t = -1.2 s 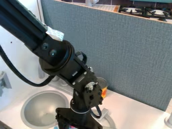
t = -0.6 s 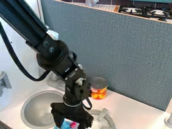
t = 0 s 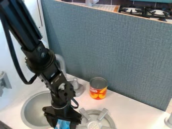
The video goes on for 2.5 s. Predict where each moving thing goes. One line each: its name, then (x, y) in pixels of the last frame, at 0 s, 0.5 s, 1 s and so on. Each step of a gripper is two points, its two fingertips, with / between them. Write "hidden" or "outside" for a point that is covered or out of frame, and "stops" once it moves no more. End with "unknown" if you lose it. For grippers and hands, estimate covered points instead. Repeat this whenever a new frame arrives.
blue and pink plush toy: (65, 127) (64, 128) (66, 127) (75, 125) (86, 125) (95, 124)
black robot gripper: (54, 128)/(72, 128) (54, 128)/(68, 128) (59, 128)/(67, 128) (69, 125)/(76, 127) (80, 124)/(88, 125) (90, 123)/(97, 124)

